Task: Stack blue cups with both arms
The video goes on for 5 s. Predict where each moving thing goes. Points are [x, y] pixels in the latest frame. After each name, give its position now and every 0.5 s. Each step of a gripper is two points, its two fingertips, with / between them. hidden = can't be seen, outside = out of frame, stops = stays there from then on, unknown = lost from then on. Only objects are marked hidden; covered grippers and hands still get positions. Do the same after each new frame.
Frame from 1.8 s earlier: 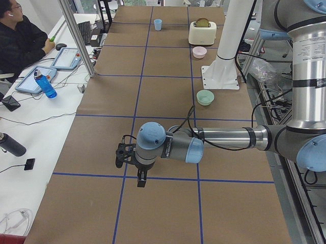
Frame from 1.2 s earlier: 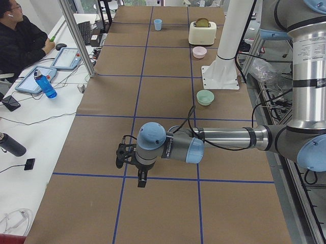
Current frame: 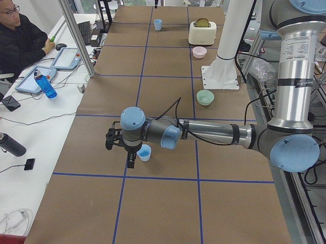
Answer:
light blue cup: [144, 153] [144, 153] [144, 153] [144, 153] [144, 153] [144, 153] [144, 153] [144, 153] [143, 147] [141, 132] [143, 114]
robot's left gripper: [131, 165]/[134, 148] [128, 163]/[132, 147] [130, 159]/[135, 145] [132, 161]/[137, 147] [134, 164]/[139, 150] [136, 165]/[141, 151] [139, 165]/[144, 151] [141, 162]/[143, 156] [142, 158]/[142, 158] [139, 140]/[139, 140] [141, 107]/[141, 106]
robot's right gripper: [156, 10]/[156, 6] [155, 12]/[155, 8] [155, 13]/[155, 9] [155, 13]/[155, 9] [155, 13]/[155, 9] [155, 13]/[155, 9] [155, 13]/[155, 9] [155, 13]/[155, 9] [155, 13]/[155, 9] [155, 14]/[155, 10] [155, 16]/[155, 12]

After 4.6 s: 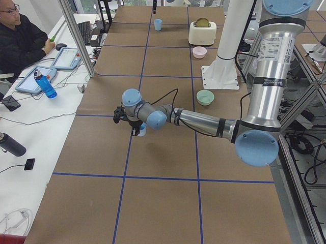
light blue cup: [140, 129] [144, 110] [149, 91] [153, 72] [155, 71] [157, 70] stops
light blue cup: [158, 24] [158, 24] [158, 24] [158, 24] [158, 24] [158, 24] [158, 24] [157, 24] [154, 24] [151, 24] [149, 24]
robot's left gripper: [138, 133]/[138, 133] [143, 101]/[143, 101] [150, 83]/[150, 83] [153, 75]/[153, 75] [156, 74]/[156, 73] [158, 72]/[158, 72] [158, 72]/[158, 72] [158, 72]/[158, 72] [158, 71]/[158, 70] [159, 71]/[159, 71] [160, 73]/[160, 73]
robot's right gripper: [155, 15]/[155, 11] [155, 16]/[155, 12] [157, 17]/[156, 13] [157, 19]/[157, 15] [157, 21]/[157, 17] [157, 22]/[157, 18] [157, 23]/[157, 20] [156, 23]/[156, 23] [155, 23]/[155, 23] [151, 23]/[151, 23] [148, 21]/[148, 21]

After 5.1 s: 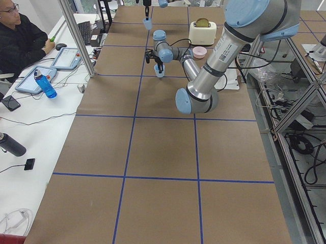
light blue cup: [148, 24] [147, 24] [147, 23] [147, 23] [145, 24] [143, 26] [141, 27] [144, 35] [147, 41] [149, 47] [153, 53]
robot's left gripper: [160, 73]/[160, 73] [161, 74]/[161, 74] [161, 74]/[161, 74] [162, 76]/[161, 71] [160, 74]/[159, 65] [148, 79]/[148, 68] [131, 91]/[134, 80] [119, 108]/[125, 96] [115, 125]/[122, 111] [110, 145]/[118, 131] [107, 157]/[116, 142]
robot's right gripper: [147, 21]/[147, 21] [147, 21]/[147, 21] [147, 21]/[147, 21] [147, 21]/[147, 21] [143, 19]/[143, 19] [140, 18]/[140, 18] [142, 24]/[142, 24] [146, 32]/[146, 32] [148, 38]/[148, 38] [151, 44]/[151, 44] [155, 50]/[155, 50]

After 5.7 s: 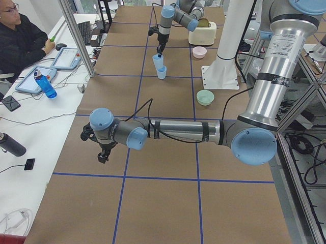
light blue cup: [158, 62] [159, 63] [160, 64] [161, 67] [161, 70] stops
robot's left gripper: [107, 160]/[115, 144] [107, 160]/[115, 144] [107, 160]/[115, 144] [107, 160]/[115, 144] [107, 160]/[115, 144] [107, 160]/[116, 144] [107, 162]/[116, 146] [109, 166]/[118, 149] [113, 162]/[122, 146] [116, 160]/[124, 144] [116, 160]/[124, 144]
robot's right gripper: [159, 58]/[160, 58] [161, 60]/[161, 60] [161, 60]/[161, 60] [161, 60]/[161, 60] [160, 61]/[162, 58] [151, 51]/[154, 46] [143, 32]/[145, 26] [147, 19]/[147, 15] [151, 11]/[151, 6] [153, 7]/[153, 2] [153, 5]/[154, 1]

